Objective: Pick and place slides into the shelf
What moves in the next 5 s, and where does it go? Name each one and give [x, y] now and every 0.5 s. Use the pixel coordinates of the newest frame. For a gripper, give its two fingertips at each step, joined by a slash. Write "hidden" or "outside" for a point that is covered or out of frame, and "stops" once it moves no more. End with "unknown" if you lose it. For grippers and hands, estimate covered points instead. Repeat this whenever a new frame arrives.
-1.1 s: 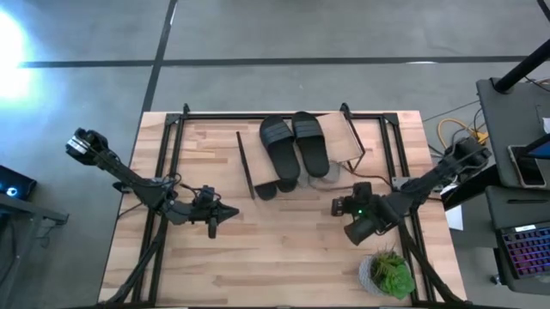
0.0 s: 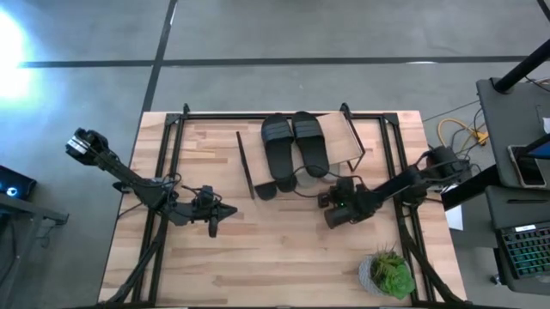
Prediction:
robot's left gripper: [237, 211]/[237, 211] [237, 211]/[237, 211] [237, 211]/[237, 211] [239, 210]/[239, 210] [247, 196]/[247, 196] [217, 167]/[217, 167] [218, 172]/[218, 172] [215, 177]/[215, 177] [218, 183]/[218, 183] stops
robot's right gripper: [331, 187]/[331, 187] [331, 177]/[331, 177] [324, 192]/[324, 192] [329, 211]/[329, 211] [296, 218]/[296, 218] [337, 190]/[337, 190] [361, 187]/[361, 187] [358, 195]/[357, 194] [351, 195]/[351, 195] stops

